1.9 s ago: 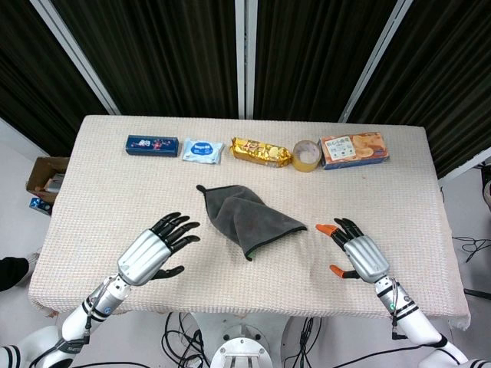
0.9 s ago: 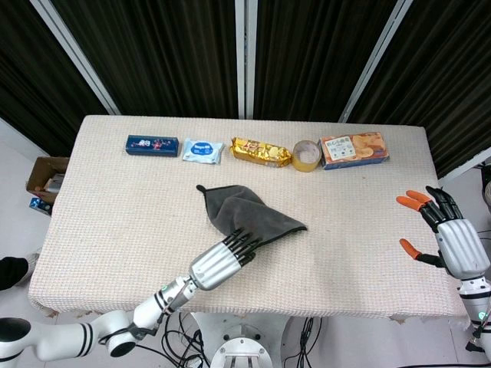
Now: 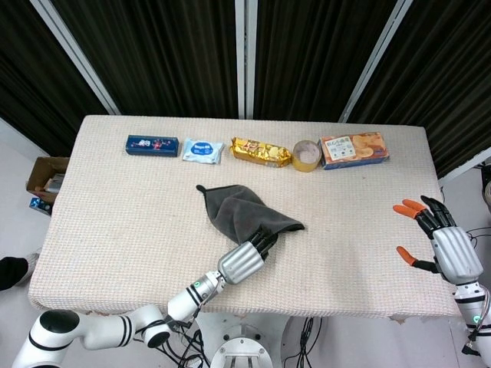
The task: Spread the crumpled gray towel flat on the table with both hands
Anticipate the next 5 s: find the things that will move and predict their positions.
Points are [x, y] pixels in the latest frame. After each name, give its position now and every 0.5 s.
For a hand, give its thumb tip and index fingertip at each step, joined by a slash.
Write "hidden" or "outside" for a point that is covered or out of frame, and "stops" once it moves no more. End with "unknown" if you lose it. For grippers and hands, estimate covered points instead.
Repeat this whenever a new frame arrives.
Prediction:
gray towel: [247, 218] [245, 216] [245, 216] [245, 215] [244, 221] [243, 223] [242, 223] [240, 221] [238, 219] [239, 217] [239, 197]
left hand: [266, 253]/[272, 245] [259, 249]/[265, 241] [241, 244]/[246, 235] [225, 231]/[229, 220] [219, 225]/[223, 213] [217, 222]/[221, 210] [215, 221]/[219, 209] [211, 220]/[216, 207] [207, 219]/[212, 206] [201, 221]/[206, 205] [191, 201]/[196, 184]
right hand: [397, 248]/[393, 207] [395, 247]/[391, 207] [370, 247]/[363, 208] [313, 249]/[304, 212] [279, 258]/[268, 218] [261, 276]/[245, 240] [250, 280]/[233, 250] [242, 270]/[227, 246] [247, 259]/[237, 247] [269, 238]/[260, 232] [284, 192]/[275, 185]

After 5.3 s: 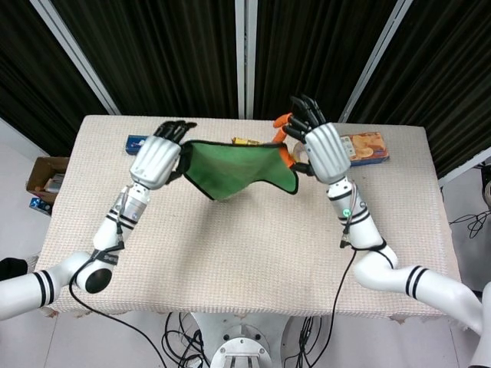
gray towel: [237, 168] [229, 177] [232, 213] [230, 226] [231, 228] [231, 230] [230, 231] [228, 237] stops
left hand: [183, 170]/[188, 152] [173, 187]/[176, 173] [186, 239]/[189, 230] [180, 258]/[185, 250] [183, 264]/[188, 257] [181, 265]/[186, 258] [166, 265]/[175, 249] [146, 271]/[161, 239] [148, 271]/[163, 237] [161, 253]/[174, 229] [162, 243]/[174, 222]
right hand: [280, 149]/[274, 142] [279, 169]/[273, 162] [275, 238]/[266, 234] [268, 259]/[259, 256] [275, 265]/[267, 260] [278, 272]/[268, 265] [299, 267]/[275, 240] [316, 251]/[287, 211] [310, 237]/[287, 206] [285, 228]/[267, 211] [277, 225]/[259, 213]

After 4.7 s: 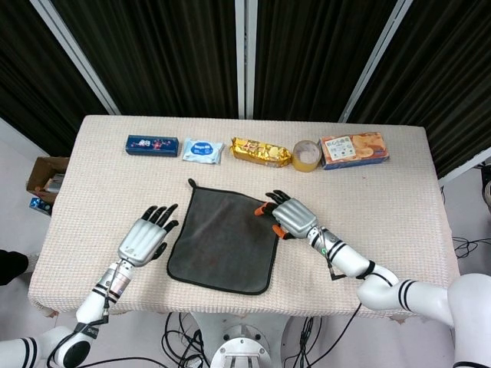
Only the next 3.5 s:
left hand: [166, 244]/[178, 223] [160, 242]/[171, 222] [182, 209]/[189, 189] [190, 199]/[196, 173] [194, 201]/[198, 183] [193, 199]/[197, 185] [191, 196]/[196, 181] [160, 192]/[161, 162]
right hand: [273, 226]/[255, 213] [279, 225]/[262, 213] [319, 212]/[298, 192] [360, 220]/[341, 197] [363, 220]/[346, 196] [366, 221]/[349, 198] [368, 223]/[351, 198] [392, 223]/[378, 194]

